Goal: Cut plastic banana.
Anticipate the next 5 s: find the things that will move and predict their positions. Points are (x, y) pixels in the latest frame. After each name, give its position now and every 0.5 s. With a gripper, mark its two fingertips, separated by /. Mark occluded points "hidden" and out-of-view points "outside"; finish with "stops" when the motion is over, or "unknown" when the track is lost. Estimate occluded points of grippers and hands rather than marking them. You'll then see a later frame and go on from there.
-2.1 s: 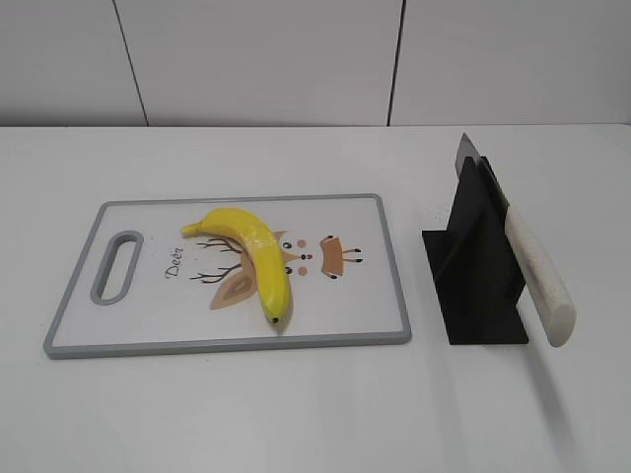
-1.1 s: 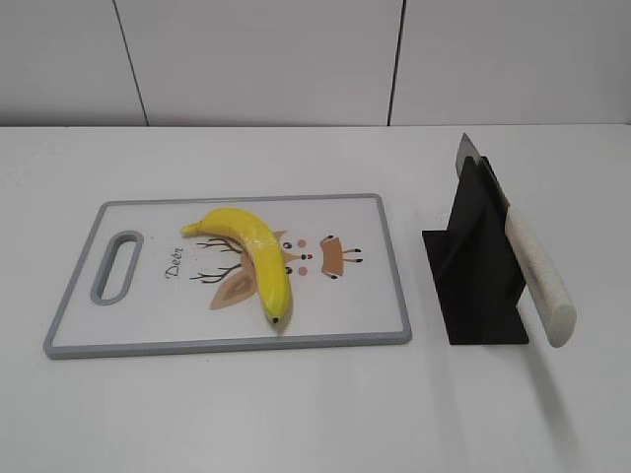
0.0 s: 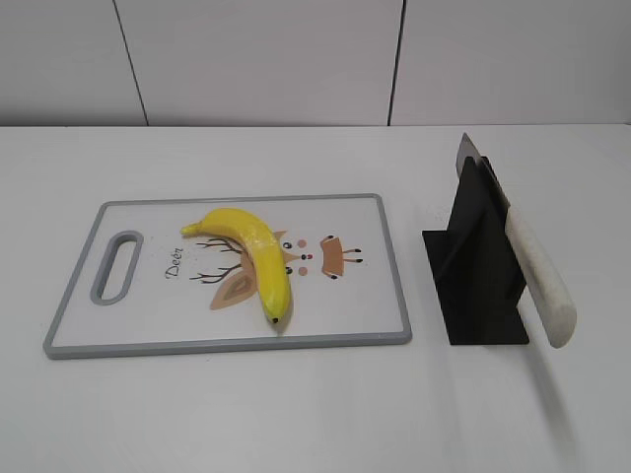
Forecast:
white-handled kitchen knife: (515, 236) (515, 236) (515, 236) (515, 236) (517, 235) (532, 219) (556, 148) (552, 55) (452, 49) (354, 85) (287, 158)
robot's left gripper: outside outside outside outside outside outside outside outside outside outside (148, 80)/(149, 128)
robot's right gripper: outside (578, 251)/outside (500, 285)/(566, 278) (497, 310)/(548, 304) (524, 318)/(545, 317) (541, 301)/(563, 300) (579, 236)/(603, 236) (589, 139)/(612, 137) (519, 123)/(534, 114) (448, 122)/(452, 110) (408, 166)/(405, 154)

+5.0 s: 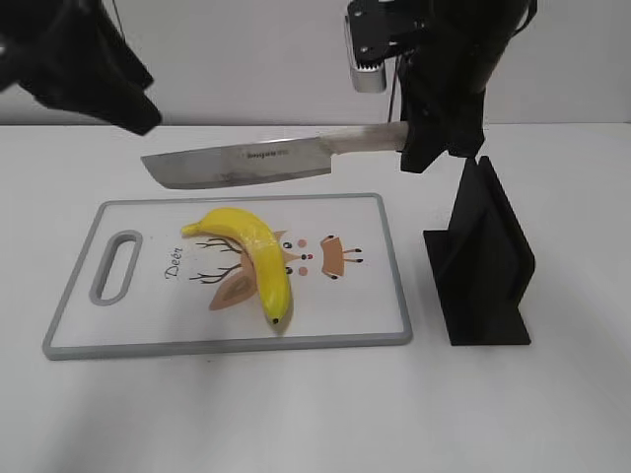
white-handled kitchen knife: (288, 159) (277, 155) (272, 160) (273, 144) (273, 129) (274, 114) (269, 111) (280, 88) (329, 77) (389, 74) (450, 71)
robot's left gripper: (137, 70)/(140, 118) (190, 154)/(188, 190) (194, 174)/(194, 175) (225, 252)/(225, 253) (224, 241)/(224, 242) (200, 138)/(200, 138) (205, 108)/(211, 152) outside/(141, 37) outside outside outside
robot's right gripper: (411, 163)/(407, 150) (386, 171)/(383, 159) (380, 171)/(377, 159) (382, 248)/(380, 238) (385, 242)/(382, 232) (383, 138)/(380, 125) (377, 132)/(375, 120) (376, 128)/(376, 116) (379, 85)/(390, 78) (386, 51)/(401, 49) (468, 123)/(486, 121)

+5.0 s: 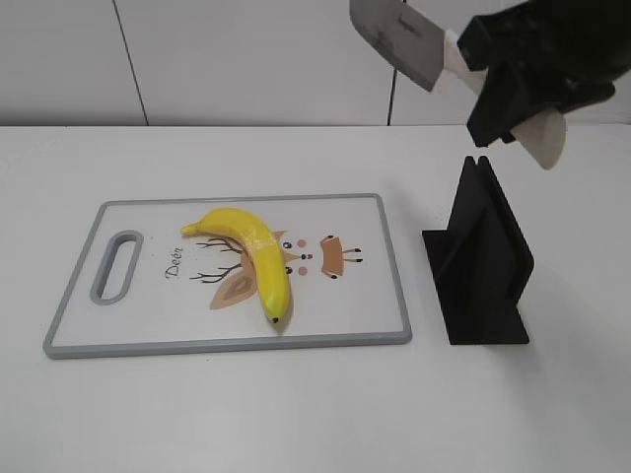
white-handled kitchen knife: (455, 71) (532, 135) (547, 186) (545, 196) (529, 219) (519, 234) stops
robot's right gripper: (474, 129)/(492, 128) (554, 207)/(575, 206) (567, 258)/(588, 258) (556, 268)/(578, 268) (535, 290)/(555, 290) (507, 295)/(568, 296) (547, 250)/(625, 240) outside outside stops

